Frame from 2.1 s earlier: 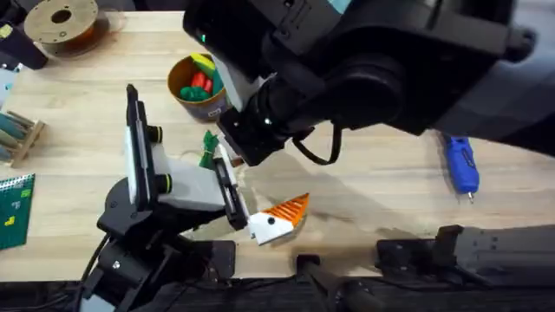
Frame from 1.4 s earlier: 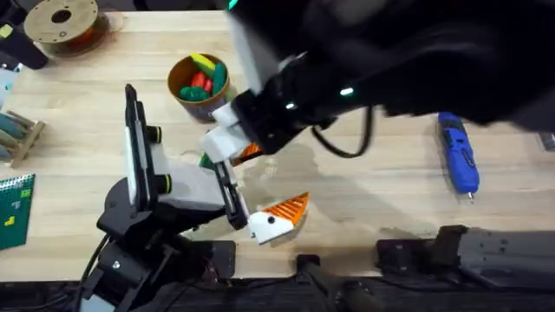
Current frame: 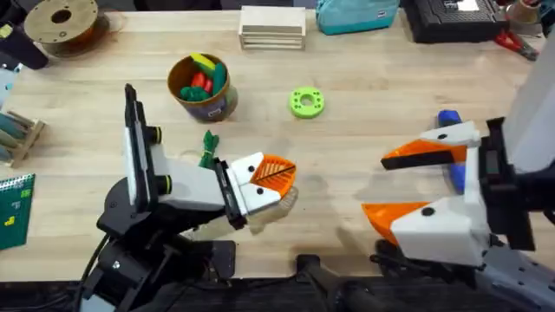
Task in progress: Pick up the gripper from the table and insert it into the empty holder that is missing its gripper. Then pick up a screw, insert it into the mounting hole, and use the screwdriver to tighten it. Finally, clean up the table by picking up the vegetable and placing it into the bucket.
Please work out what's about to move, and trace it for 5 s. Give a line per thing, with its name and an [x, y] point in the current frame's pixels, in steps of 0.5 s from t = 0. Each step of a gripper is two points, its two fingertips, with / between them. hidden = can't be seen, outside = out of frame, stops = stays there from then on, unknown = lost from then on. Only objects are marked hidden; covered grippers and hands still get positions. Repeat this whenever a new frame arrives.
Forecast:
blue electric screwdriver: [459, 153] [459, 153] [459, 153] [459, 153] [459, 153] [460, 153] [462, 133] [464, 107] [414, 95] [351, 87] [288, 78]
right gripper: [382, 162]/[362, 205] [397, 136]/[367, 166] [460, 114]/[422, 123] [477, 123]/[432, 125] [474, 129]/[434, 131] [470, 132]/[439, 135] [468, 109]/[446, 114] [468, 80]/[455, 85] [413, 59]/[403, 79] [346, 40]/[337, 78] [278, 21]/[271, 76]

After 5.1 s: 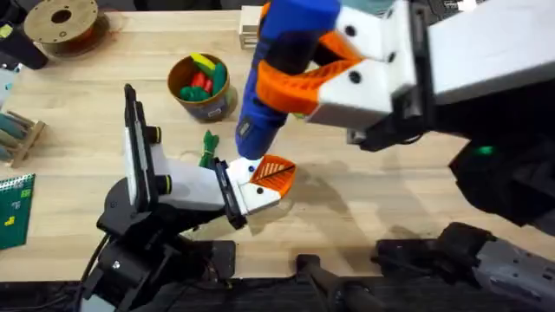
blue electric screwdriver: [275, 76] [271, 81] [266, 86] [265, 87] [266, 82] [267, 78] [265, 82] [265, 88] [266, 88] stops
right gripper: [265, 17]/[258, 76] [265, 30]/[252, 81] [265, 42]/[246, 86] [265, 46]/[244, 88] [266, 43]/[244, 85] [268, 41]/[245, 83] [266, 43]/[245, 85] [265, 47]/[244, 88] [266, 47]/[245, 88] [270, 47]/[248, 86] [271, 45]/[249, 85]

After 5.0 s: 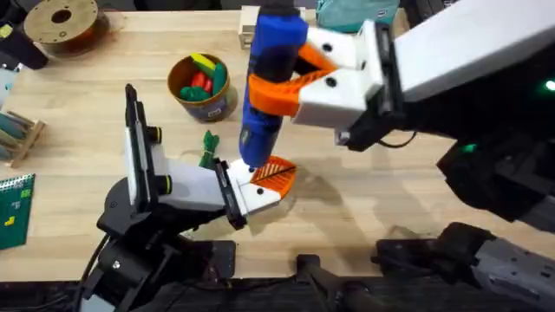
blue electric screwdriver: [269, 84] [302, 61] [368, 28] hidden hidden hidden hidden [386, 98] stops
left gripper: [296, 166]/[297, 168] [295, 165]/[296, 168] [295, 165]/[296, 167] [295, 165]/[296, 167] [295, 165]/[296, 167] [286, 149]/[306, 187] [278, 134]/[306, 180] [217, 123]/[265, 148] [208, 119]/[244, 143] [212, 120]/[231, 147] [208, 133]/[225, 149]
right gripper: [271, 45]/[249, 85] [306, 25]/[285, 58] [376, 0]/[349, 26] [371, 69]/[368, 88] [366, 88]/[363, 107] [366, 83]/[354, 131] [364, 81]/[340, 150] [367, 79]/[329, 140] [372, 78]/[327, 124] [377, 75]/[328, 108] [384, 71]/[336, 99]

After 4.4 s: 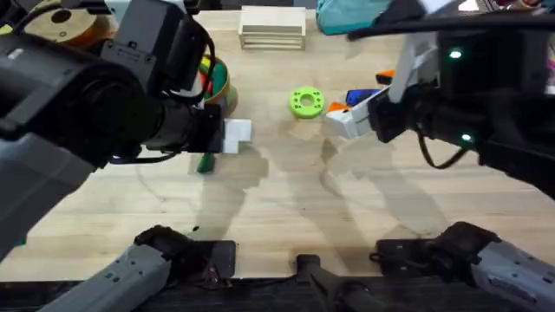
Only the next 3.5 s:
green toy vegetable: [208, 152] [208, 152] [209, 152] [210, 151] [211, 140] [203, 97] [202, 82] [204, 84]
left gripper: [213, 117]/[232, 146] [209, 131]/[226, 148] [205, 144]/[220, 150] [203, 147]/[218, 148] [203, 136]/[216, 135] [197, 94]/[209, 91] [185, 84]/[211, 67] [172, 93]/[219, 57]
right gripper: [376, 76]/[327, 110] [383, 72]/[334, 101] [390, 67]/[341, 91] [393, 65]/[344, 88] stops

